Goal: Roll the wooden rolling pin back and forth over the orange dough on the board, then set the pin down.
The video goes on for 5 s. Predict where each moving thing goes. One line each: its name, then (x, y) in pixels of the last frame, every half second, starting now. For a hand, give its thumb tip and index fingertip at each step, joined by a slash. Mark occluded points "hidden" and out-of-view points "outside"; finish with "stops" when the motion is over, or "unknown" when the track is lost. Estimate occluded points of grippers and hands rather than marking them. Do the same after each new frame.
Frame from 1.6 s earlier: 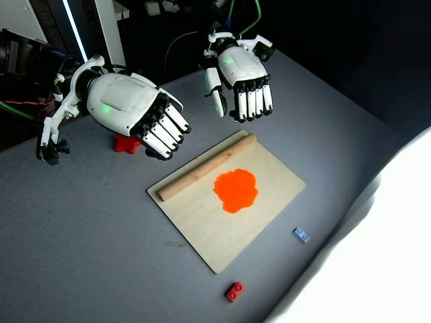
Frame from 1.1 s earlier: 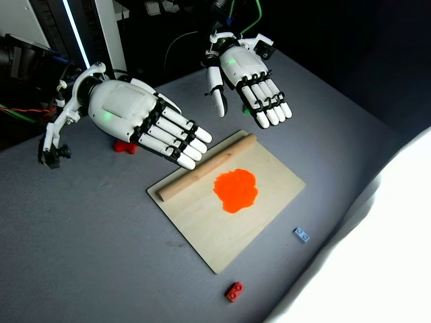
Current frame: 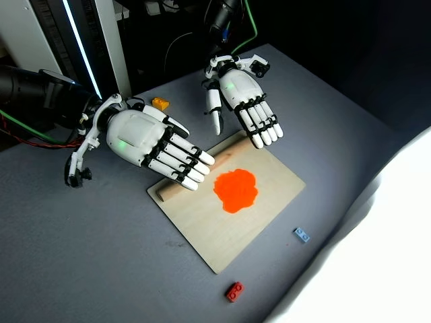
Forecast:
wooden rolling pin: (207, 168) (207, 168) (207, 168) (207, 168) (207, 168) (208, 168) (209, 170) (211, 172) (213, 175) (216, 178) (219, 181)
left robot hand: (188, 135)/(213, 162) (192, 140)/(217, 167) (196, 146)/(220, 172) (199, 151)/(221, 178) (202, 154)/(224, 180) (203, 156)/(224, 182) (205, 159)/(227, 185) (207, 162)/(230, 189) (211, 166)/(233, 194) (213, 170)/(235, 199) (216, 175)/(237, 205)
right robot hand: (218, 134)/(260, 147) (216, 139)/(257, 154) (214, 144)/(254, 160) (210, 148)/(249, 164) (210, 149)/(249, 165) (211, 150)/(249, 167) (213, 153)/(252, 170) (215, 155)/(254, 172) (216, 156)/(256, 173) (225, 159)/(264, 175) (231, 162)/(270, 178)

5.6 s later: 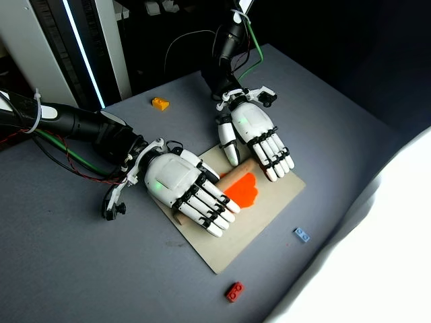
wooden rolling pin: (223, 185) (226, 189) (229, 192) (231, 195) (233, 198) (235, 200) (237, 203) (239, 206) (241, 209) (244, 213) (246, 216)
left robot hand: (219, 180)/(240, 211) (221, 184)/(241, 216) (223, 188)/(243, 221) (225, 189)/(246, 223) (226, 191)/(248, 225) (228, 194)/(250, 228) (230, 196)/(252, 231) (230, 199)/(252, 235) (232, 201)/(254, 239) (233, 204)/(256, 242) (234, 207)/(256, 246)
right robot hand: (236, 166)/(274, 180) (238, 170)/(277, 186) (240, 173)/(279, 191) (241, 177)/(280, 194) (244, 179)/(284, 196) (247, 181)/(287, 198) (248, 184)/(289, 200) (249, 186)/(290, 203) (251, 188)/(292, 206) (253, 192)/(294, 209) (254, 193)/(295, 211)

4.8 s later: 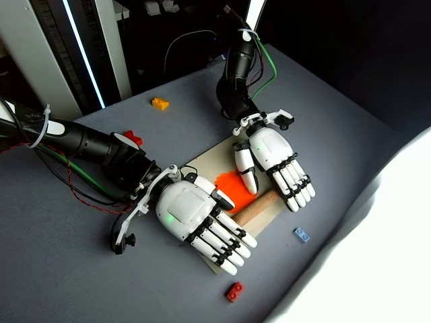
wooden rolling pin: (246, 216) (246, 216) (244, 215) (242, 213) (239, 212) (236, 210) (232, 209) (229, 208) (226, 204) (223, 201) (220, 198)
left robot hand: (234, 207)/(256, 246) (234, 207)/(255, 245) (233, 206)/(253, 243) (231, 203)/(249, 240) (228, 203)/(246, 240) (225, 201)/(242, 238) (221, 198)/(239, 235) (218, 196)/(235, 233) (213, 193)/(230, 230) (209, 190)/(226, 227) (206, 188)/(222, 224)
right robot hand: (254, 193)/(295, 211) (253, 193)/(294, 211) (251, 192)/(290, 212) (251, 190)/(286, 211) (249, 182)/(283, 201) (247, 177)/(281, 196) (244, 172)/(277, 191) (240, 166)/(273, 186) (238, 162)/(270, 182) (236, 157)/(267, 178) (233, 154)/(263, 175)

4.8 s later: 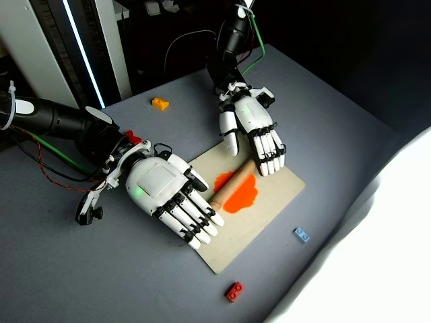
wooden rolling pin: (221, 199) (219, 196) (215, 194) (210, 190) (205, 181) (204, 179) stops
left robot hand: (207, 188)/(223, 225) (205, 187)/(221, 224) (201, 185)/(217, 220) (197, 181)/(212, 216) (193, 180)/(208, 214) (192, 179)/(207, 212) (192, 178)/(206, 211) (193, 177)/(207, 210) (195, 176)/(209, 209) (198, 176)/(213, 211) (203, 172)/(221, 212)
right robot hand: (234, 155)/(265, 176) (231, 152)/(261, 173) (227, 149)/(257, 170) (224, 146)/(253, 168) (221, 142)/(250, 164) (221, 140)/(249, 162) (221, 139)/(249, 161) (223, 139)/(253, 161) (226, 139)/(257, 161) (228, 139)/(260, 164) (228, 135)/(256, 166)

